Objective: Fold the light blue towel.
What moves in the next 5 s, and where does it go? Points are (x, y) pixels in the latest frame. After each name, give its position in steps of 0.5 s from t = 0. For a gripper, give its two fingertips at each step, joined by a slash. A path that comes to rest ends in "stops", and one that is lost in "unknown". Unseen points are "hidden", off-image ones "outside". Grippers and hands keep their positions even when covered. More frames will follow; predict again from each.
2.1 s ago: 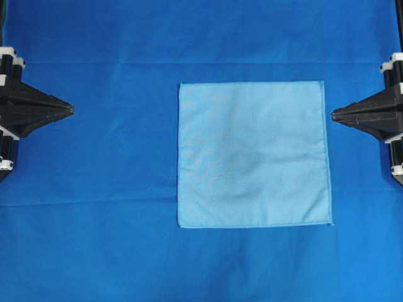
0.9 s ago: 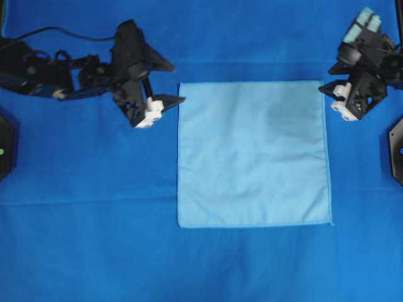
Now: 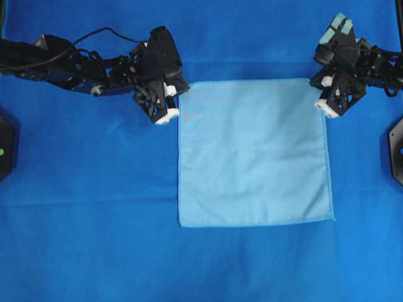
light blue towel: (254, 154) (254, 150) (255, 142) (254, 157) (253, 173) (254, 179) stops
robot's left gripper: (188, 82)/(191, 90) (191, 80)/(192, 84) (194, 73)/(195, 78) (184, 107)/(185, 112) (184, 172)/(183, 177) (192, 195)/(190, 200) (193, 195)/(192, 200) (199, 166)/(191, 206) (196, 124)/(194, 163) (193, 123)/(193, 158) (193, 136)/(193, 155)
robot's right gripper: (312, 86)/(317, 77) (313, 85)/(319, 76) (320, 74)/(326, 65) (316, 112)/(321, 102) (315, 171)/(319, 161) (317, 196)/(319, 185) (317, 197)/(321, 183) (317, 203)/(323, 169) (320, 151)/(335, 120) (316, 153)/(331, 124) (313, 152)/(323, 130)

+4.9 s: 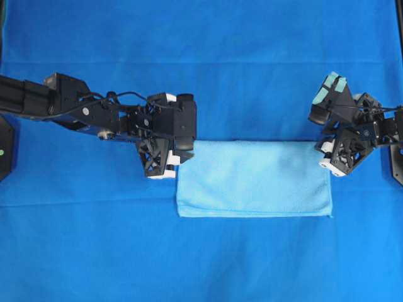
light blue towel: (254, 179) (254, 178) (253, 162) (260, 136) (275, 121) (284, 117) (277, 120) (312, 123) (303, 127) (271, 131) (256, 132)
robot's left gripper: (194, 130)/(193, 156) (192, 146)/(192, 152) (193, 136)/(192, 142) (191, 126)/(191, 132) (210, 156)/(209, 162) (269, 191)/(267, 198) (286, 195)/(285, 201) (330, 200)/(329, 207) (288, 200)/(287, 206) (236, 197)/(236, 203) (229, 199)/(225, 232)
robot's right gripper: (312, 154)/(325, 128) (315, 149)/(320, 139) (321, 133)/(326, 122) (334, 122)/(340, 111) (331, 76)/(339, 65) (301, 38)/(309, 28) (265, 33)/(273, 22) (311, 31)/(320, 21) (278, 48)/(286, 38) (234, 54)/(240, 44) (225, 62)/(241, 36)

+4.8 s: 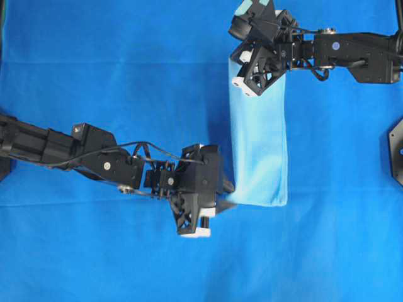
light blue towel: (258, 132) (254, 132) (250, 131) (248, 131) (248, 131) (248, 131) (248, 131) (249, 129) (252, 122) (255, 119) (255, 132)
robot's left gripper: (236, 195)/(234, 212) (214, 192)/(210, 228) (183, 154)/(178, 193) (137, 108)/(135, 147) (154, 102)/(154, 140) (208, 66)/(216, 96) (215, 51)/(227, 77) (221, 60)/(224, 68) (223, 60)/(225, 65) (225, 47)/(227, 52) (226, 96)/(227, 102)
robot's right gripper: (230, 56)/(236, 46) (232, 65)/(252, 35) (272, 84)/(289, 48) (309, 120)/(318, 81) (302, 116)/(311, 79) (283, 80)/(301, 50) (269, 78)/(285, 50) (271, 69)/(277, 59) (276, 68)/(282, 58) (286, 50)/(294, 39) (288, 94)/(295, 82)

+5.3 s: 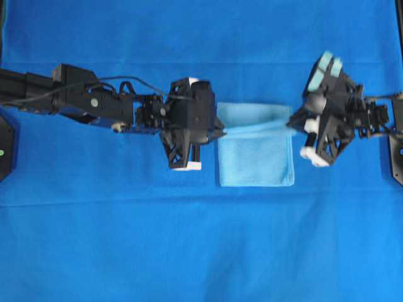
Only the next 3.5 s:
light blue towel: (256, 145) (255, 152) (255, 152) (255, 154) stops
robot's left gripper: (223, 130)/(223, 136) (221, 168)/(220, 174) (226, 172)/(225, 178) (226, 162)/(223, 190) (204, 148)/(199, 180) (134, 126)/(128, 163) (72, 123)/(66, 157) (59, 121)/(52, 155)
robot's right gripper: (290, 128)/(295, 116) (289, 160)/(293, 148) (288, 167)/(292, 154) (281, 182)/(290, 149) (308, 156)/(317, 118) (350, 132)/(356, 90) (354, 131)/(359, 91) (354, 132)/(358, 92)

